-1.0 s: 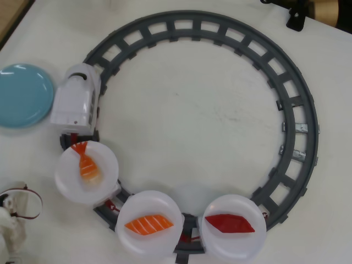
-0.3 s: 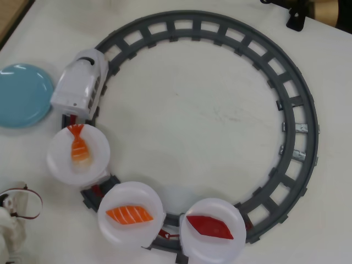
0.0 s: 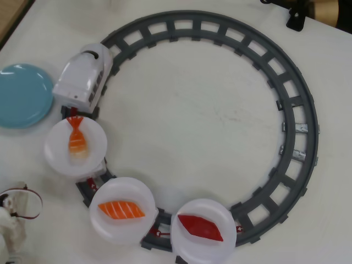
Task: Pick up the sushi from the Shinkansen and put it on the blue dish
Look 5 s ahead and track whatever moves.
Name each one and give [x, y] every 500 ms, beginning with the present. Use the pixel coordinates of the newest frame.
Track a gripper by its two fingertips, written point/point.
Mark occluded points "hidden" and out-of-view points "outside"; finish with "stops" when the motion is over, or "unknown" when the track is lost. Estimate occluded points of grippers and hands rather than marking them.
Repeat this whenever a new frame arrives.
orange salmon sushi: [121, 210] [109, 200] [98, 189] [88, 176] [80, 163] [76, 151] [73, 129] [56, 101] [25, 103] [20, 103] [20, 98]
white toy Shinkansen engine: [84, 78] [90, 68] [96, 59] [106, 50] [116, 42] [126, 35] [136, 30] [147, 25] [158, 21] [171, 18] [183, 17]
shrimp sushi: [78, 139] [74, 125] [73, 112] [74, 98] [77, 85] [81, 73] [86, 63] [92, 53] [100, 43] [109, 34] [119, 26]
red tuna sushi: [200, 227] [184, 227] [169, 225] [154, 220] [139, 214] [126, 206] [115, 198] [105, 188] [95, 177] [87, 165] [81, 152]
train car with white plate: [76, 147] [73, 135] [71, 122] [72, 108] [74, 95] [77, 83] [82, 73] [90, 63] [98, 53] [106, 44] [116, 35]
train car with white plate: [123, 211] [111, 201] [101, 191] [91, 178] [84, 166] [78, 153] [74, 141] [72, 128] [72, 115] [73, 102] [75, 90]
train car with white plate: [203, 232] [188, 232] [172, 230] [156, 226] [141, 220] [128, 213] [117, 205] [105, 195] [95, 185] [87, 174] [81, 160]
white robot gripper: [23, 184]/[17, 190] [13, 170]/[7, 176] [17, 146]/[13, 170] [37, 140]/[34, 166] [66, 140]/[57, 165] [69, 138]/[61, 156] [70, 120]/[63, 134] [52, 92]/[46, 107] [21, 95]/[17, 109] [15, 95]/[12, 110] outside

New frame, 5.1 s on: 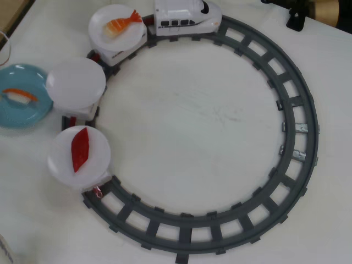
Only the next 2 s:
white toy Shinkansen engine: [186, 17] [198, 18] [210, 19] [222, 21] [232, 24]
shrimp sushi: [121, 25] [132, 18] [143, 12] [155, 8] [164, 5]
red tuna sushi: [80, 150] [76, 136] [74, 123] [74, 109] [74, 98]
train car with white plate: [118, 34] [128, 27] [139, 21] [151, 16] [161, 13]
train car with white plate: [76, 88] [81, 77] [88, 66] [96, 55] [103, 47]
train car with white plate: [79, 157] [75, 145] [72, 131] [72, 118] [72, 107]
white robot gripper: outside outside outside [14, 180]/[7, 186] [21, 188]/[15, 193]

